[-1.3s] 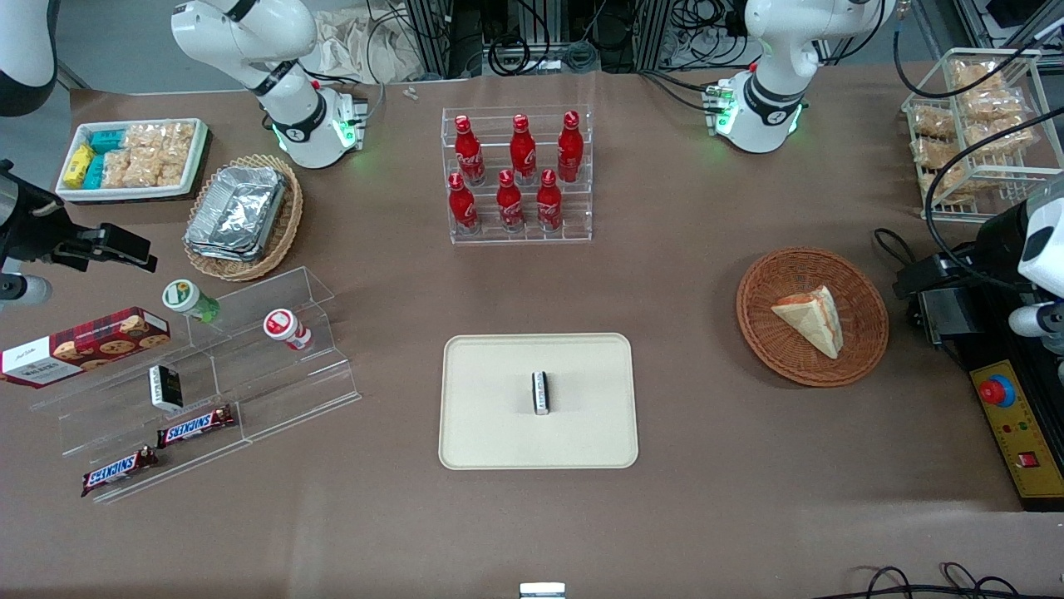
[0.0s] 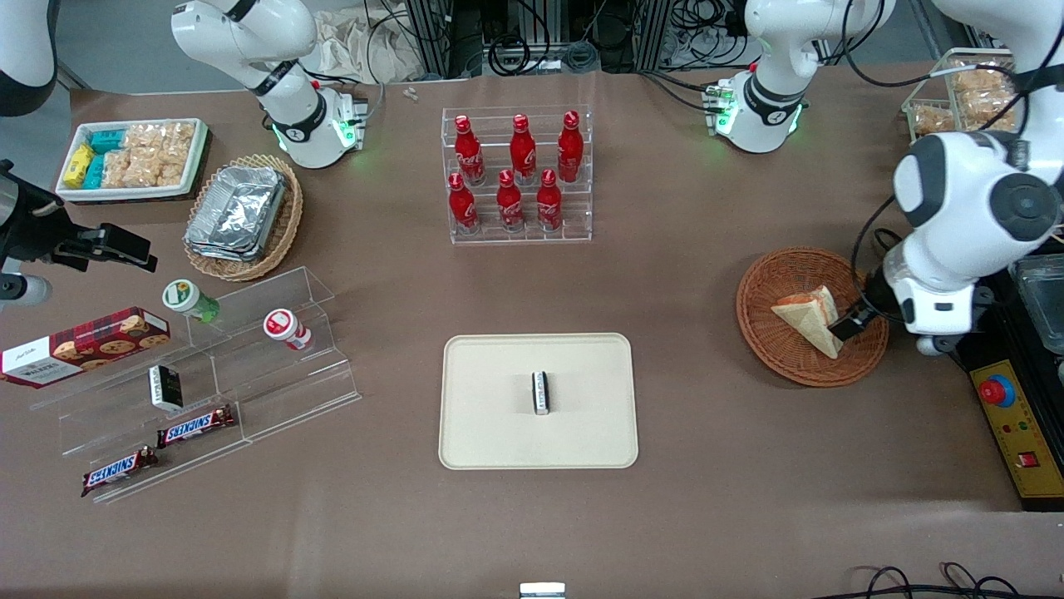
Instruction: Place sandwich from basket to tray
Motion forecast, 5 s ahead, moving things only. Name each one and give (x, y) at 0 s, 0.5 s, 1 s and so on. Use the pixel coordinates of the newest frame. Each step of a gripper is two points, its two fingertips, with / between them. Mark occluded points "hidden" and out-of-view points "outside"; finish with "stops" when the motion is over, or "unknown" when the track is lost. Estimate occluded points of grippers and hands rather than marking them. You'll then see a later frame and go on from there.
triangular sandwich: (811, 319) (811, 319) (811, 319) (811, 319) (811, 319) (812, 321) (828, 304) (812, 293) (743, 320) (662, 356) (616, 380)
gripper: (835, 333)/(865, 298) (812, 327)/(838, 295) (813, 316)/(842, 290) (815, 316)/(835, 298) (795, 330)/(821, 302) (797, 325)/(808, 312) (813, 299)/(820, 292) (820, 277)/(831, 272) (711, 292)/(722, 290) (632, 339)/(643, 339) (605, 355)/(614, 355)

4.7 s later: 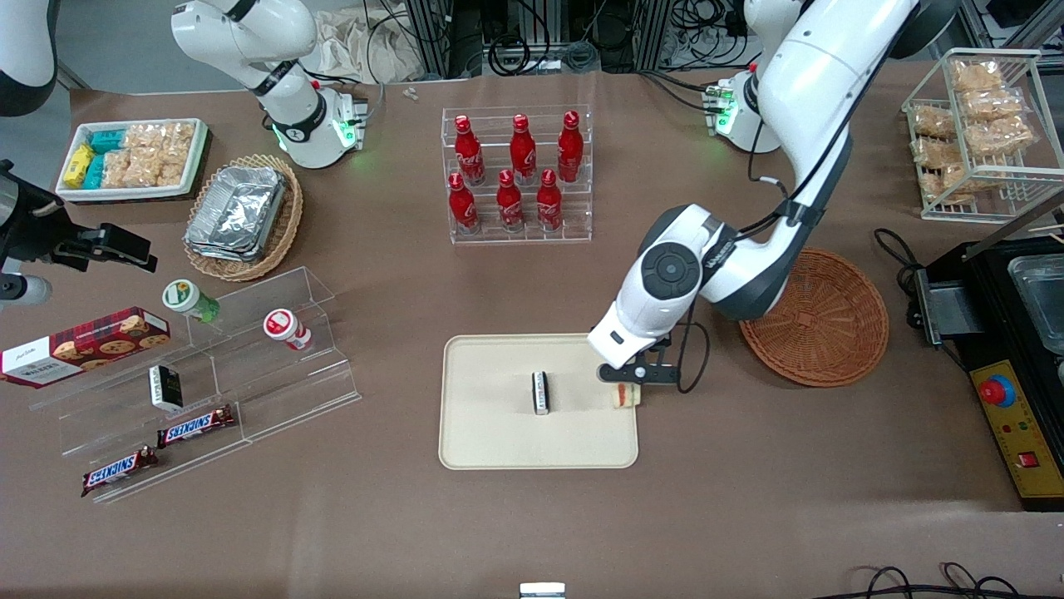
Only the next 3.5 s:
gripper: (616, 351)/(626, 352) (605, 365)/(614, 366) (601, 370)/(613, 371) (589, 368)/(630, 371) (594, 368)/(642, 365) (674, 344)/(730, 332) (773, 318)/(831, 303) (833, 302)/(890, 296)

